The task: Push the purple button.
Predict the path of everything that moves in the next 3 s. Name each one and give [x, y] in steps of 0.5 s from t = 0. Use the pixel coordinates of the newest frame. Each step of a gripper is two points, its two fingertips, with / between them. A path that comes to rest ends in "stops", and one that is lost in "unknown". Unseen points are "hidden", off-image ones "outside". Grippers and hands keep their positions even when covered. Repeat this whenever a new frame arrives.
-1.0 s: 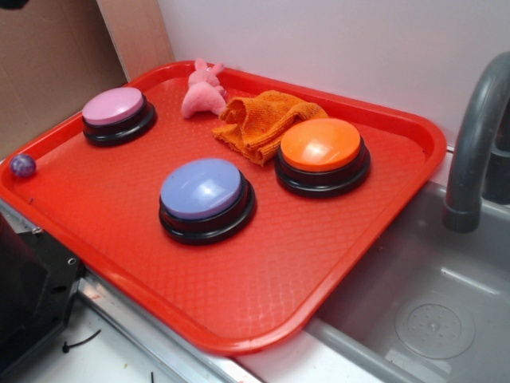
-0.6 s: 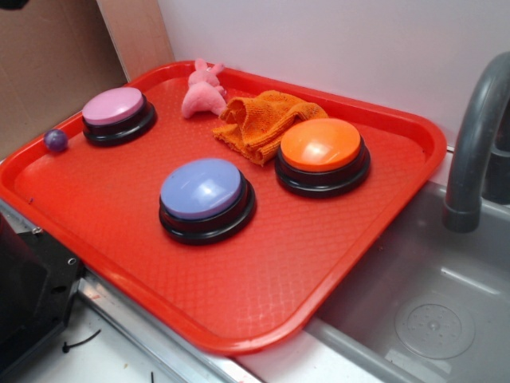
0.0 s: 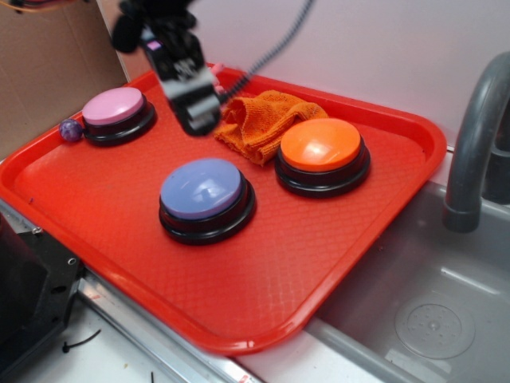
robot's right gripper: [183, 81]/[203, 125] [180, 142]/[196, 185] [198, 169]/[217, 210] [190, 169]/[208, 211] [183, 128]/[202, 169] [176, 113]/[195, 153] [169, 101]/[188, 141]

